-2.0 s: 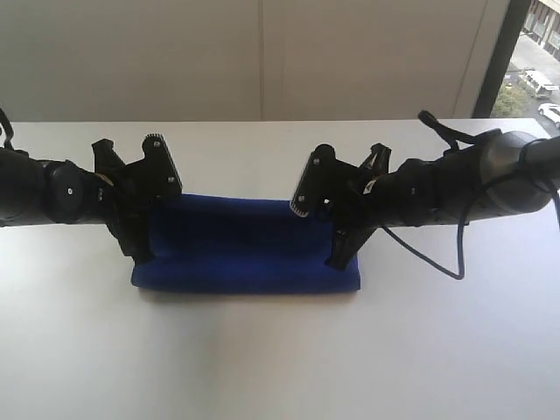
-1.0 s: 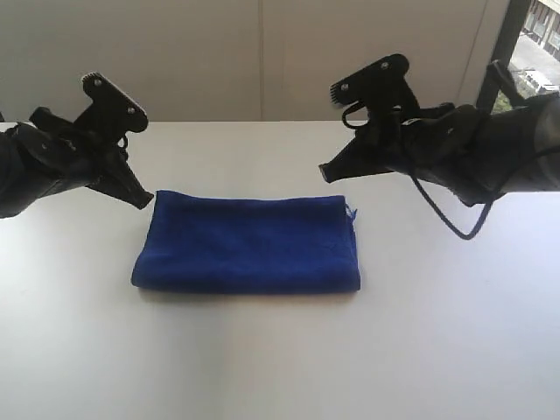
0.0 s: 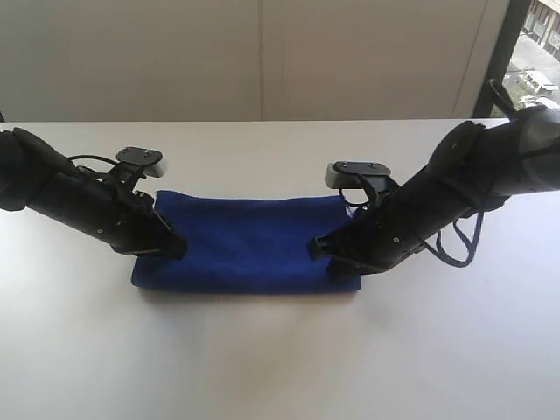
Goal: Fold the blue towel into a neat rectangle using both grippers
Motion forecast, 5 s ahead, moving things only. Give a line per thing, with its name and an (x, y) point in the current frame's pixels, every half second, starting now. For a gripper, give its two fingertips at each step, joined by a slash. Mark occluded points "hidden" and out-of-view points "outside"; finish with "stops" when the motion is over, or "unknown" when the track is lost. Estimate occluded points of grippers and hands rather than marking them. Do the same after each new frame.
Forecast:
blue towel: (248, 244) (246, 247) (238, 250) (238, 251) (238, 255) (241, 265) (249, 273) (250, 274) (250, 279) (250, 283) (250, 286)
robot's left gripper: (177, 231)/(180, 231) (172, 245)/(174, 246) (157, 209)/(160, 210) (166, 240)/(168, 241) (162, 247)/(165, 248) (162, 257)/(165, 257) (177, 247)/(180, 247) (176, 239)/(179, 240) (177, 255)/(179, 255) (173, 262)/(176, 262) (143, 214)/(146, 214)
robot's right gripper: (330, 276)/(330, 276) (346, 289)/(346, 288) (334, 239)/(334, 239) (334, 264)/(334, 264) (338, 272)/(338, 272) (352, 282)/(352, 282) (358, 271)/(358, 271) (348, 257)/(348, 257) (348, 277)/(348, 277) (353, 290)/(353, 290) (369, 231)/(369, 231)

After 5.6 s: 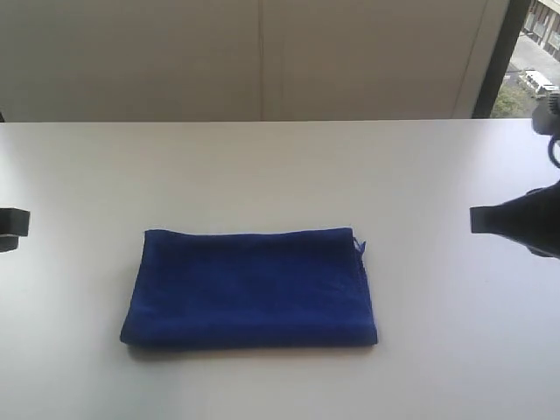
robot's left gripper: (4, 203)/(8, 202) outside outside outside outside outside outside outside outside outside outside
robot's right gripper: (499, 225)/(499, 225) outside outside outside outside outside outside outside stops

